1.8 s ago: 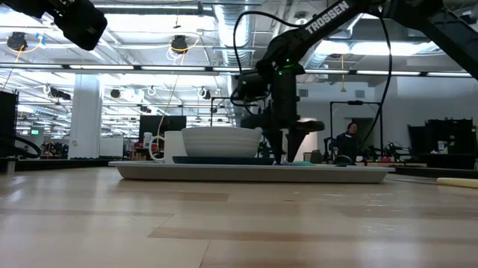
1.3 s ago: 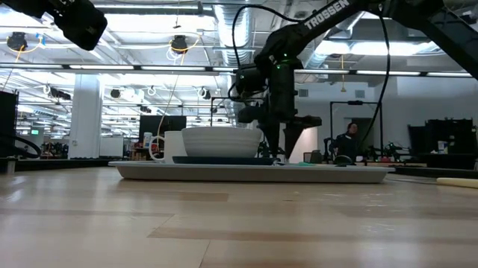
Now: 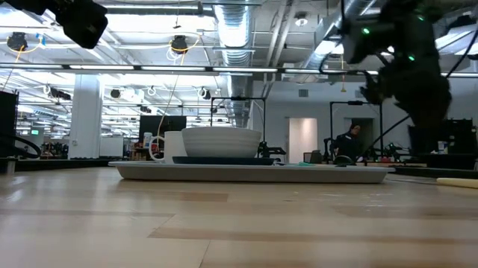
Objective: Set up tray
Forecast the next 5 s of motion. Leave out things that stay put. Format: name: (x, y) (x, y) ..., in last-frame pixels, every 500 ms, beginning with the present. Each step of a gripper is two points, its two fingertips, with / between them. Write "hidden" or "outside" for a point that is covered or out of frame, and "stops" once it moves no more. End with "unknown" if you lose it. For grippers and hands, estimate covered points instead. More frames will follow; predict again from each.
cream-handled knife: (441, 182) (441, 182) (441, 182) (441, 182) (442, 180) (419, 168) (360, 132) (328, 142) (329, 161) (325, 164) (323, 165)
robot's right gripper: (428, 145)/(431, 146) (438, 169)/(441, 169) (453, 190)/(455, 188) (455, 192)/(457, 191) (466, 185)/(466, 185) (408, 171)/(409, 171) (343, 126)/(344, 126) (317, 146)/(317, 146) (318, 163)/(319, 163) (314, 163)/(319, 163) (315, 157)/(322, 158)

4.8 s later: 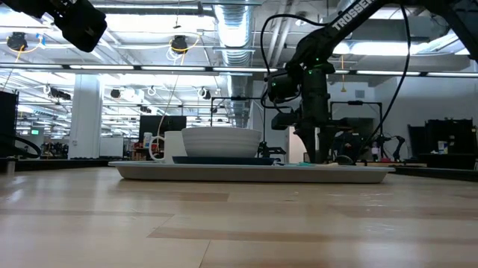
robot's left gripper: (103, 13)/outside outside (112, 62)/(97, 43) (107, 58)/(87, 37) stops
robot's right gripper: (313, 163)/(320, 163) (309, 138)/(316, 139) (329, 103)/(333, 104) (329, 39)/(331, 44) outside (429, 4)/(417, 15) (423, 39)/(412, 49) stops

